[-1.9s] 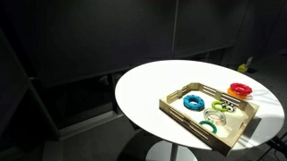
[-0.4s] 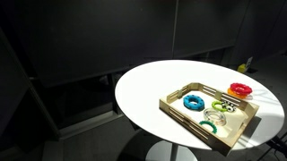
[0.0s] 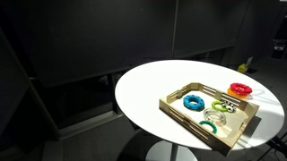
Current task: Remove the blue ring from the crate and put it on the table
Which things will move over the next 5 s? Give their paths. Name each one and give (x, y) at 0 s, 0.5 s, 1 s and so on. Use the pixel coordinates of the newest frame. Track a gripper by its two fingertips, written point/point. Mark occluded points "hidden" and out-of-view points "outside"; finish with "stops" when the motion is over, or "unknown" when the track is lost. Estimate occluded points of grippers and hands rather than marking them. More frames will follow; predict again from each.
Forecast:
gripper: outside/(277, 60) (272, 65)/(256, 64) (254, 73)/(237, 74) (243, 83)/(226, 85) (239, 87)/(223, 90) (236, 88)/(220, 91) (226, 96)/(210, 100) (223, 102)/(205, 105) stops

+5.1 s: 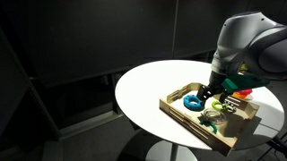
blue ring: (194, 102) (194, 102) (194, 102) (194, 102) (194, 102) (194, 102) (194, 102) (192, 97) (191, 89) (194, 82) (202, 78)
gripper: (220, 102)/(203, 105) (220, 99)/(203, 102) (218, 94)/(201, 96) (214, 94)/(197, 97) (212, 96)/(195, 99) (210, 98)/(195, 100) (205, 99)/(197, 101) (202, 98)/(196, 99) (199, 90)/(193, 90) (203, 81)/(197, 81) (212, 77)/(206, 77)

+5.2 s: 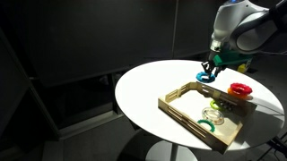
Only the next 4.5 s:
blue ring: (205, 77) (212, 79) (217, 81) (217, 83) stops
gripper: (215, 76)/(209, 77) (222, 78)/(216, 79) (227, 79)/(221, 80) (230, 82)/(222, 83) (236, 80)/(218, 82) (234, 77)/(217, 79) (236, 74)/(218, 77) (238, 70)/(219, 73) (240, 57)/(222, 59) (246, 40)/(229, 41)

